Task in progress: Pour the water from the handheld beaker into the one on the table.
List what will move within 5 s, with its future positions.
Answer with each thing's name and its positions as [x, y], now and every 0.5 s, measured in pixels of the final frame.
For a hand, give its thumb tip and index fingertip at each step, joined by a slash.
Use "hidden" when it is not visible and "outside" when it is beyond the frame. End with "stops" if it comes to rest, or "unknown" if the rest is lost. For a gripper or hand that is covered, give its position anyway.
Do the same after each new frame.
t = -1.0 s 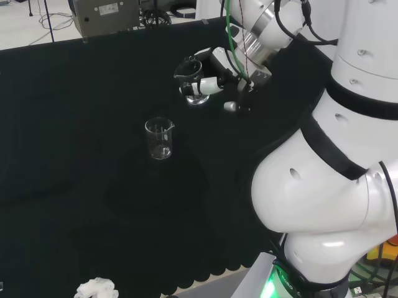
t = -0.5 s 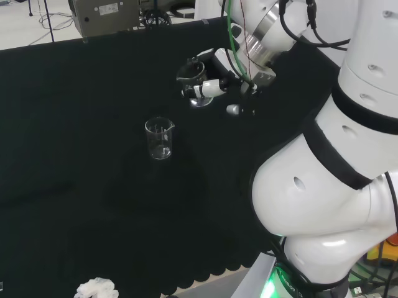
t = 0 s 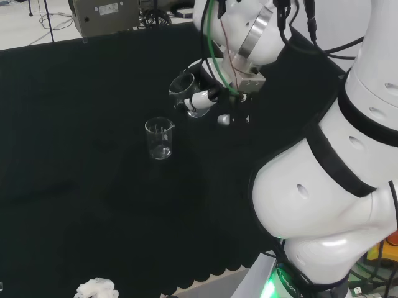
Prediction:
clear glass beaker: [190, 95] [190, 98] [189, 101] [185, 103] [183, 104] [180, 106] [178, 107] stops
white and black robot hand: [178, 106]/[183, 74] [180, 110]/[183, 78] [179, 114]/[180, 81] [176, 117]/[176, 84] [174, 120]/[173, 86] [172, 122]/[171, 88] [170, 124]/[169, 90] [170, 124]/[169, 90] stops

